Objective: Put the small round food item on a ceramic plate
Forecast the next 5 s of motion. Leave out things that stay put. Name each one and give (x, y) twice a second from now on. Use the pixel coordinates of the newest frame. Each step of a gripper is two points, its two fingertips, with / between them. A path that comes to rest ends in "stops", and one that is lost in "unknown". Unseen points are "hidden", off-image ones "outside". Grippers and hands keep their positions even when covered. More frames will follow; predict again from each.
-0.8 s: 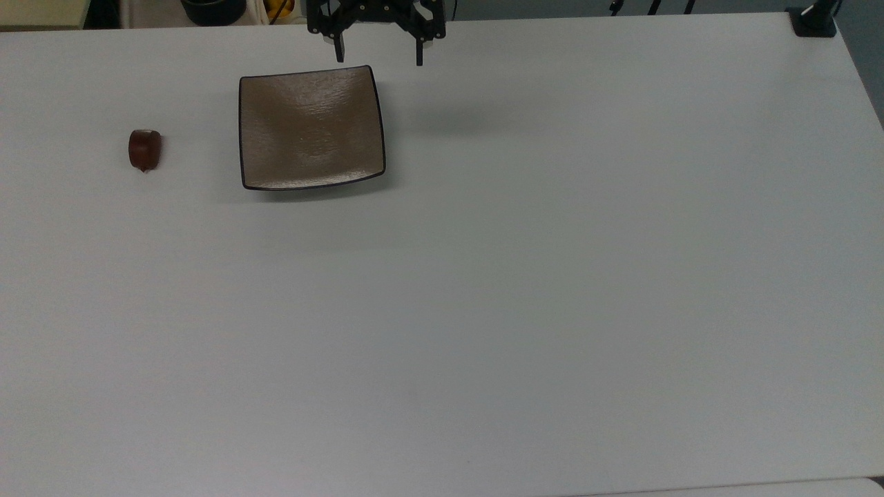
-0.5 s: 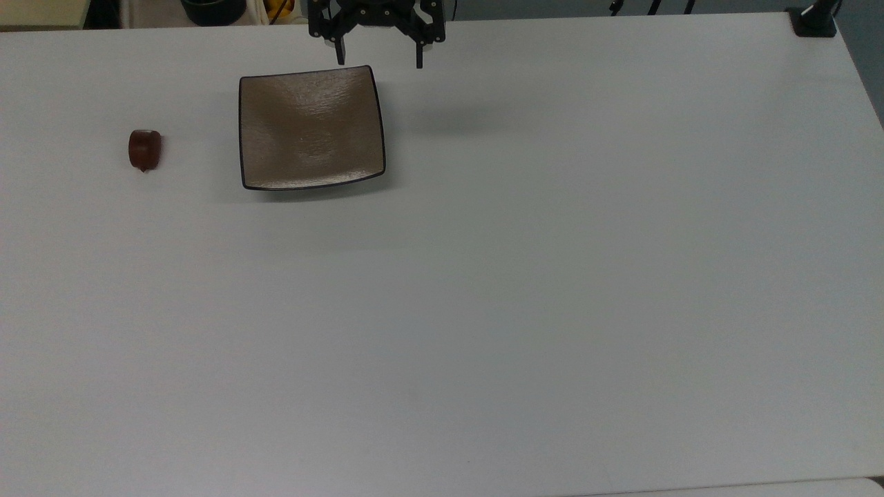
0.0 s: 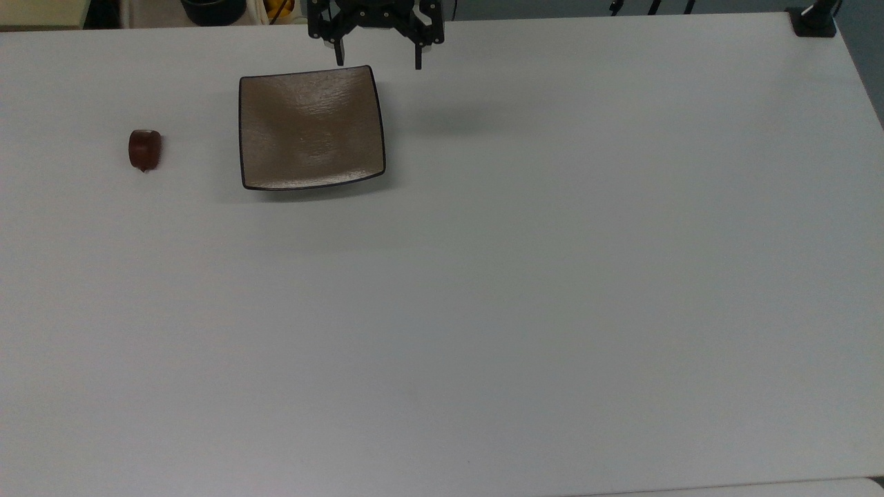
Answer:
small dark red food item: (145, 150) (145, 150) (145, 150) (145, 150) (145, 150) (140, 151) (133, 141) (178, 120) (278, 118) (316, 127) (314, 130)
gripper: (344, 60)/(415, 63) (254, 60)/(324, 68) (140, 60)/(209, 72) (110, 96)/(173, 110) (109, 129)/(168, 141) (129, 145)/(151, 149) (119, 142)/(126, 143) (170, 113)/(177, 114) (285, 109)/(297, 108) (302, 123)/(338, 117) (280, 122)/(339, 114)

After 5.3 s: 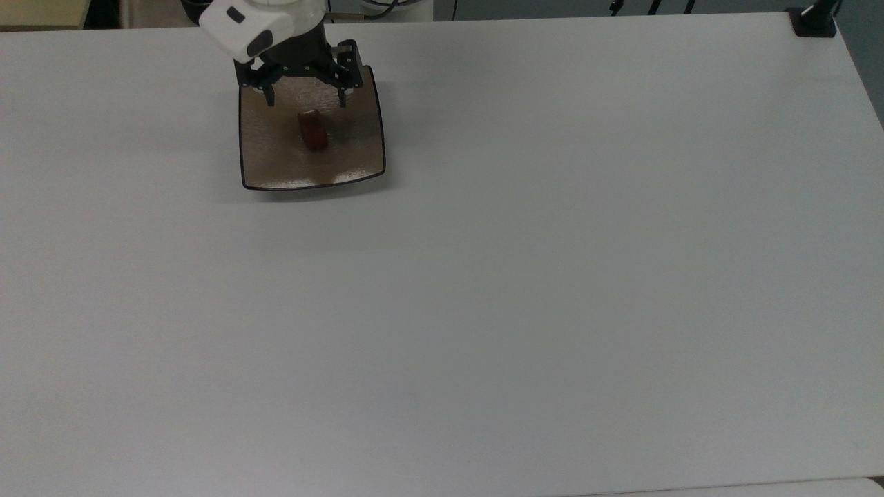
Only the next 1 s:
gripper: (274, 100)/(340, 100) (314, 82)/(385, 90) (337, 51)/(410, 55)

